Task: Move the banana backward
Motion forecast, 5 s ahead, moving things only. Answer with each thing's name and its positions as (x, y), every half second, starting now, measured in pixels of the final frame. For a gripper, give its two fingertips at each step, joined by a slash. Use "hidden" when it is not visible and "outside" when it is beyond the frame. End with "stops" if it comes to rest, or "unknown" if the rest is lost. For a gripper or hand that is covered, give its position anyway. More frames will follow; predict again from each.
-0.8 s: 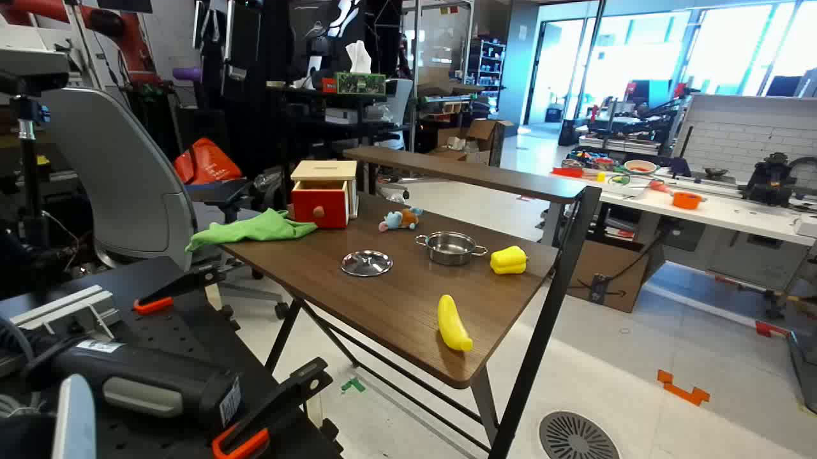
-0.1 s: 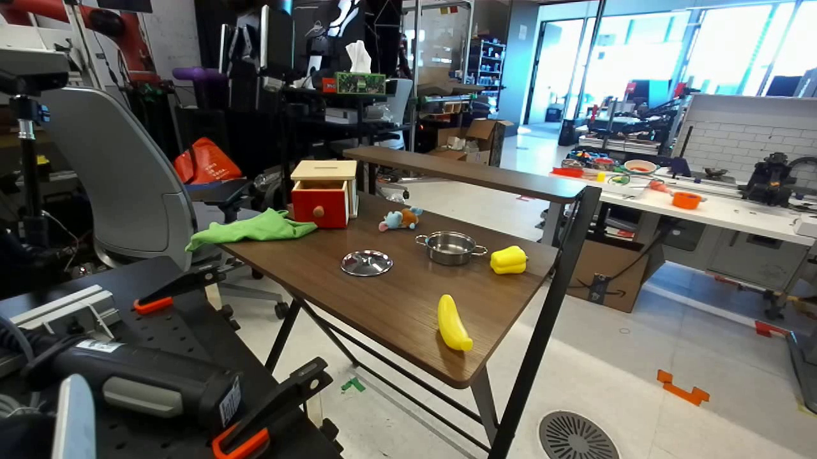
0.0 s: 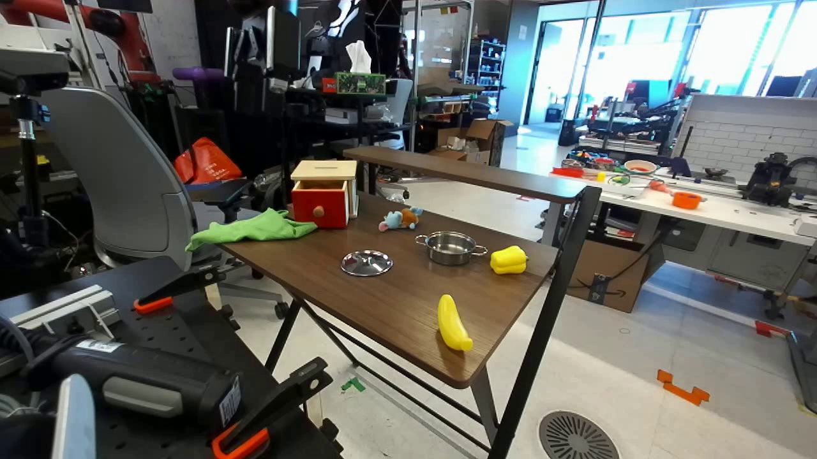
gripper: (272, 113)/(246, 113) (350, 143)/(313, 148) (406, 203)/(370, 200) (445, 253)/(420, 237) (465, 273)/(454, 248) (448, 288)/(456, 257) (428, 285)/(450, 254) (428, 283)/(454, 253) (421, 288)/(453, 261) (416, 300)/(454, 275) (420, 320)/(460, 300)

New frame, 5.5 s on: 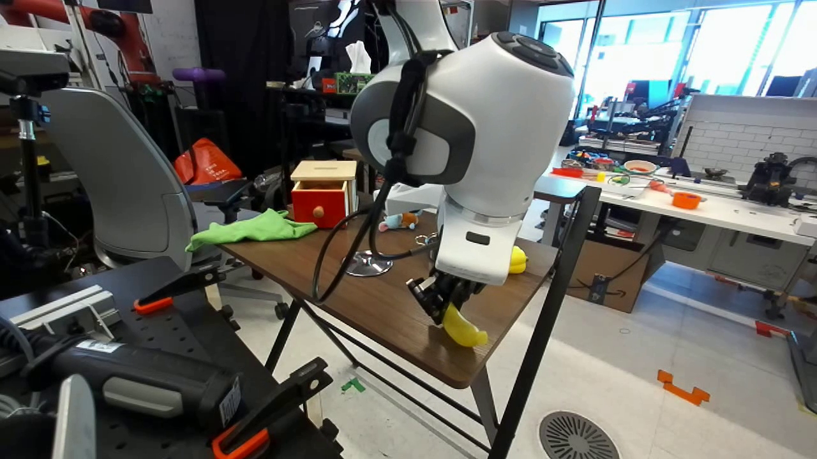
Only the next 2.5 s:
yellow banana: (461, 326) (421, 262) (409, 239) (398, 218) (397, 228) (398, 237)
gripper: (435, 320)/(450, 313) (398, 267)/(408, 261) (372, 191)/(379, 184) (373, 209)/(379, 204) (376, 237)/(381, 231) (375, 239)/(384, 229)

